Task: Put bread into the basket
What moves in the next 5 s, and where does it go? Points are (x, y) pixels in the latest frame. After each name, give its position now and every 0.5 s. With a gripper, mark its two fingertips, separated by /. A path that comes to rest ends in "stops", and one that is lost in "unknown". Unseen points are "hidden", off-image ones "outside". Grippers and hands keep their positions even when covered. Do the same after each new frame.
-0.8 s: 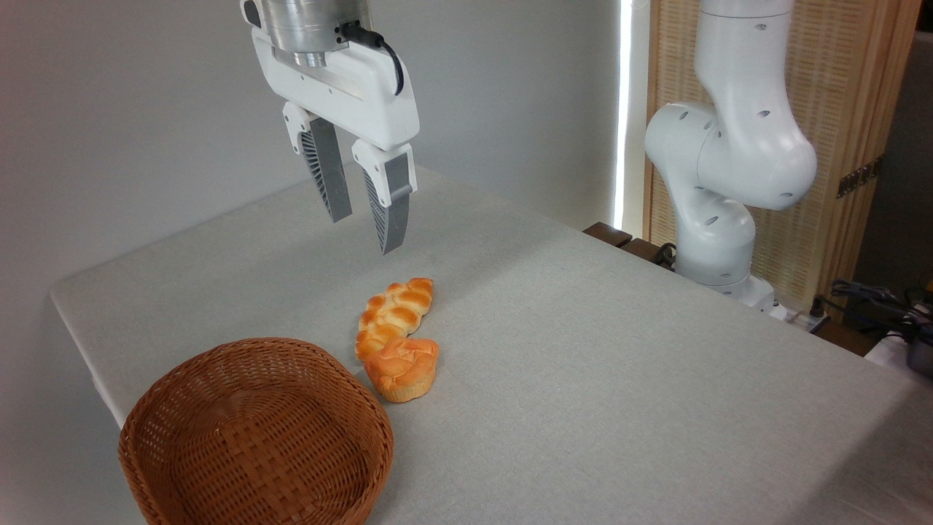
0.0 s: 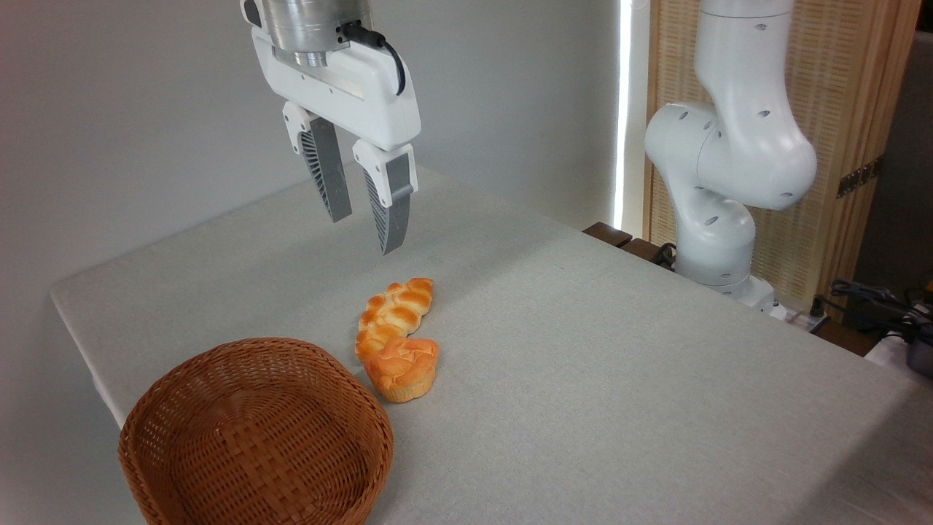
round orange bread bun: (402, 369) (402, 369) (402, 369) (402, 369) (402, 369) (402, 369) (400, 368) (397, 367) (388, 362) (365, 344) (341, 327)
robot gripper: (343, 219)/(392, 249) (345, 209)/(397, 241) (349, 223)/(399, 255) (354, 243)/(403, 275) (365, 282)/(412, 317) (377, 322)/(420, 359) (382, 350)/(423, 389) (381, 360)/(418, 394) (375, 355)/(405, 383) (352, 335)/(380, 364) (328, 315)/(355, 344)

